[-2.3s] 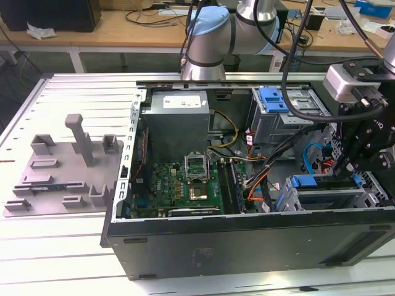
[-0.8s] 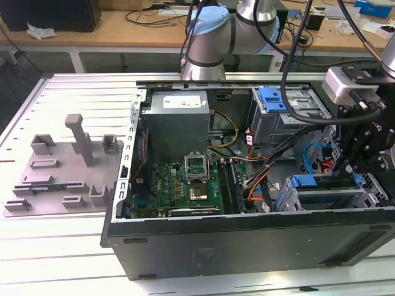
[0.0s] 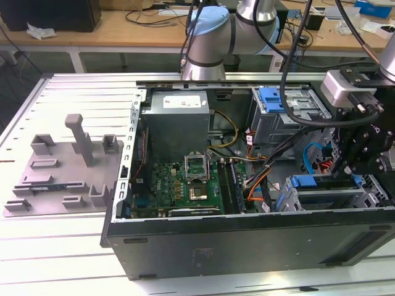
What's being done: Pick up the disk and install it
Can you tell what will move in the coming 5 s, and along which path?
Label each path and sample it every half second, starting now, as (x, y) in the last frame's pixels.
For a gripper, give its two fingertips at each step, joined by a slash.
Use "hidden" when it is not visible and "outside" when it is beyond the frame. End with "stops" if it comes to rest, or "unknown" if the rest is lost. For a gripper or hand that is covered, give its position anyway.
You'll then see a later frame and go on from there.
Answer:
gripper: (339, 174)/(341, 177) (339, 174)/(341, 177) (339, 174)/(341, 177) (339, 174)/(341, 177) (339, 170)/(343, 177) (340, 165)/(346, 176) (345, 159)/(351, 169) (349, 153)/(355, 163) (349, 153)/(355, 163) (349, 153)/(355, 163) (345, 147)/(352, 157)

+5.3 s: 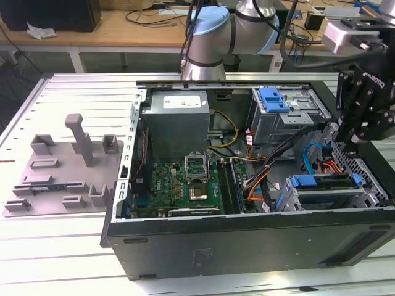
gripper: (342, 143)/(349, 152) (342, 141)/(349, 150) (340, 138)/(347, 145) (339, 139)/(346, 146) (335, 141)/(342, 147) (330, 142)/(338, 148) (329, 144)/(336, 150) (328, 144)/(335, 150) (325, 146)/(332, 152) stops

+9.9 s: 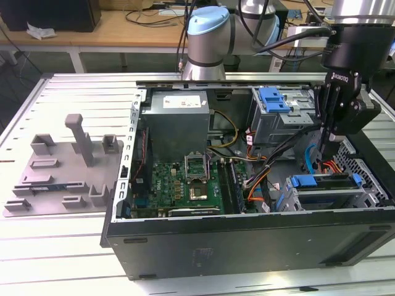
gripper: (326, 152)/(328, 153) (327, 153)/(329, 154) (328, 155)/(330, 157) (329, 156)/(331, 158) (330, 157)/(332, 159) (331, 157)/(333, 159) (331, 157)/(333, 159) (331, 158)/(333, 160) (332, 159)/(333, 162) stops

